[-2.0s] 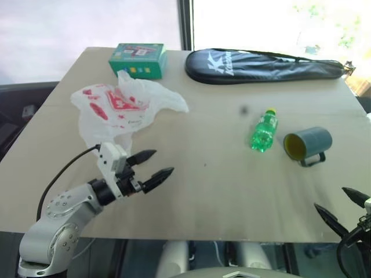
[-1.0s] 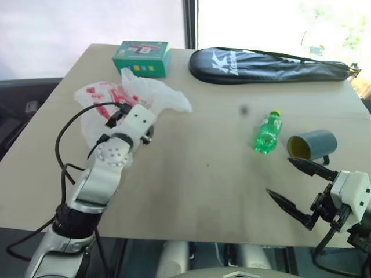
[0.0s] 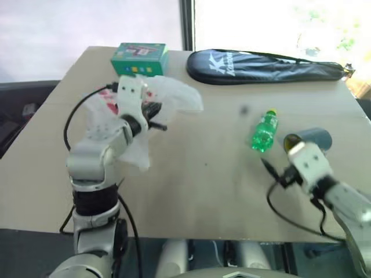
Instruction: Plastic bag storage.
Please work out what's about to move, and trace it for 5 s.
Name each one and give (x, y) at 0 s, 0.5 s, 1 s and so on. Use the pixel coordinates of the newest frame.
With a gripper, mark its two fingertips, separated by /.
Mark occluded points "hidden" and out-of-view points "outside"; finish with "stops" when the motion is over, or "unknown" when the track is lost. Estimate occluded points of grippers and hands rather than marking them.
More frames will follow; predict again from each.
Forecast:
white plastic bag with red print: (139, 114) (143, 111) (141, 113) (145, 111) (161, 118) (165, 131) (171, 125) (191, 141) (196, 142) (190, 151) (176, 127)
green plastic bottle: (265, 131) (267, 131) (263, 129) (235, 124) (196, 115) (193, 119) hidden hidden hidden hidden hidden
left gripper: (159, 103)/(162, 104) (157, 97)/(160, 99) (158, 98)/(161, 100) (165, 92)/(169, 93) (184, 104)/(187, 106) (194, 99)/(197, 101) (183, 93)/(185, 95) (186, 94)/(188, 96) (203, 117)/(212, 126) (172, 145)/(180, 159) (163, 113)/(170, 125)
right gripper: (261, 158)/(287, 137) (259, 118)/(284, 116) (253, 125)/(276, 126) (219, 130)/(239, 118) (180, 112)/(196, 105) (184, 110)/(196, 105) (207, 125)/(216, 116) (271, 145)/(296, 127) (270, 165)/(292, 148) (222, 195)/(226, 169) (207, 182)/(218, 157)

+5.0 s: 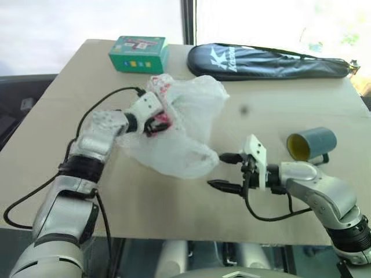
blue-grey mug: (311, 145) (308, 144) (311, 146) (312, 146) (311, 145) (286, 140) (204, 132) hidden hidden hidden hidden
left gripper: (163, 113)/(170, 125) (187, 113)/(205, 129) (189, 113)/(206, 123) (188, 101)/(194, 103) (185, 68)/(188, 71) (188, 78)/(190, 80) (189, 83)/(192, 85) (191, 86)/(194, 88) (193, 89)/(196, 90) (195, 91)/(198, 93) (193, 133)/(197, 147)
right gripper: (207, 182)/(218, 157) (204, 187)/(212, 160) (251, 181)/(266, 152) (280, 174)/(300, 149) (299, 167)/(319, 152) (279, 163)/(288, 155) (204, 159)/(208, 146) (190, 131)/(195, 124) (209, 115)/(213, 110) (228, 98)/(231, 96) (231, 99)/(233, 97)

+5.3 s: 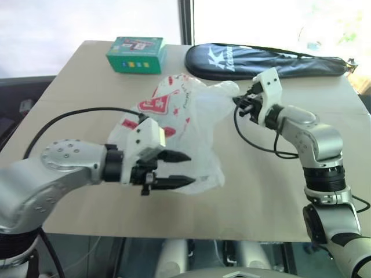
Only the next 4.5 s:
white plastic bag with red print: (174, 133) (174, 136) (174, 138) (174, 140) (172, 139) (174, 137) (169, 124) (158, 88) (180, 68) (223, 68)
green plastic bottle: hidden hidden hidden hidden hidden hidden hidden (169, 109) (192, 111) (229, 115)
left gripper: (191, 159)/(196, 180) (205, 165)/(209, 184) (217, 178)/(222, 193) (202, 189)/(207, 201) (205, 190)/(211, 201) (227, 186)/(231, 192) (217, 140)/(220, 142) (144, 44)/(149, 45) (123, 0)/(128, 0) (154, 0)/(158, 0)
right gripper: (232, 99)/(234, 97) (232, 101)/(234, 99) (231, 103)/(233, 101) (228, 104)/(231, 102) (226, 105)/(228, 103) (224, 105)/(227, 103) (225, 96)/(227, 94) (233, 50)/(236, 48) (269, 14)/(273, 13) (321, 0)/(326, 0)

